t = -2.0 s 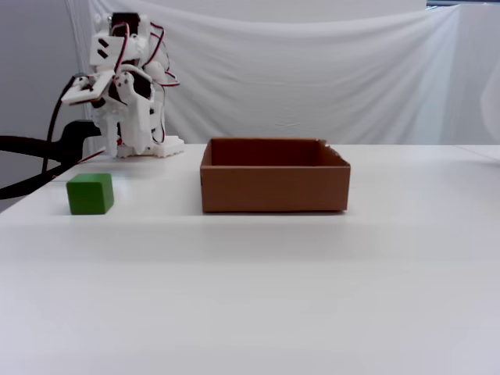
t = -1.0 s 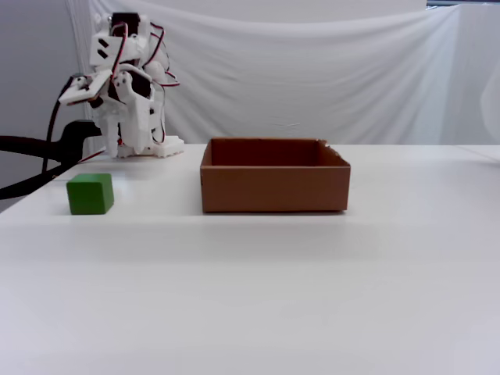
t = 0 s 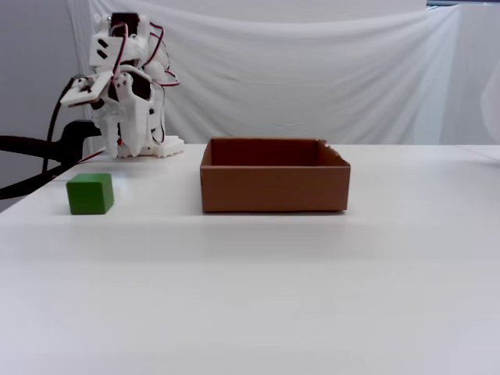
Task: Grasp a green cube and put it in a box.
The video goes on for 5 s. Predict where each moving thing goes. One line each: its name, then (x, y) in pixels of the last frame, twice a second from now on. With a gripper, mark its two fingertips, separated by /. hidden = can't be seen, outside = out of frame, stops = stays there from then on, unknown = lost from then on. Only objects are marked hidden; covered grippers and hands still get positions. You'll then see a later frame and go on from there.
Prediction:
green cube: (91, 194) (91, 194) (91, 194) (91, 194) (91, 194) (90, 194) (89, 194) (89, 193) (89, 192) (96, 181) (132, 132)
gripper: (113, 157)/(135, 155) (91, 144)/(131, 139) (68, 130)/(127, 123) (48, 154)/(110, 153) (55, 180)/(119, 179) (58, 186)/(114, 186) (61, 192)/(110, 194) (64, 196)/(106, 200) (65, 193)/(107, 197) (73, 181)/(116, 185) (109, 131)/(155, 134)

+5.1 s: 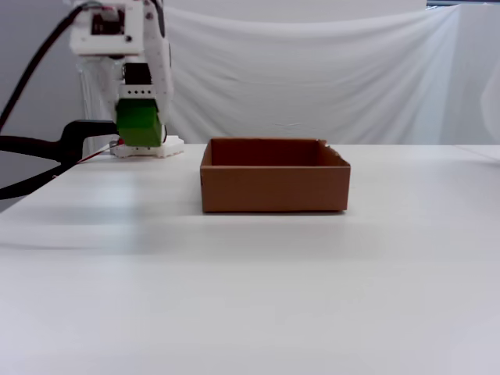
green cube: (139, 123) (208, 117) (255, 140) (268, 165) (266, 177) (262, 179) stops
gripper: (116, 121)/(163, 123) (187, 117)/(230, 116) (235, 141)/(273, 140) (248, 165)/(286, 165) (245, 171)/(284, 171) (216, 132)/(259, 129) (130, 100)/(177, 95) (100, 111)/(140, 108) (102, 141)/(135, 140) (105, 153)/(135, 153) (106, 156)/(134, 156)

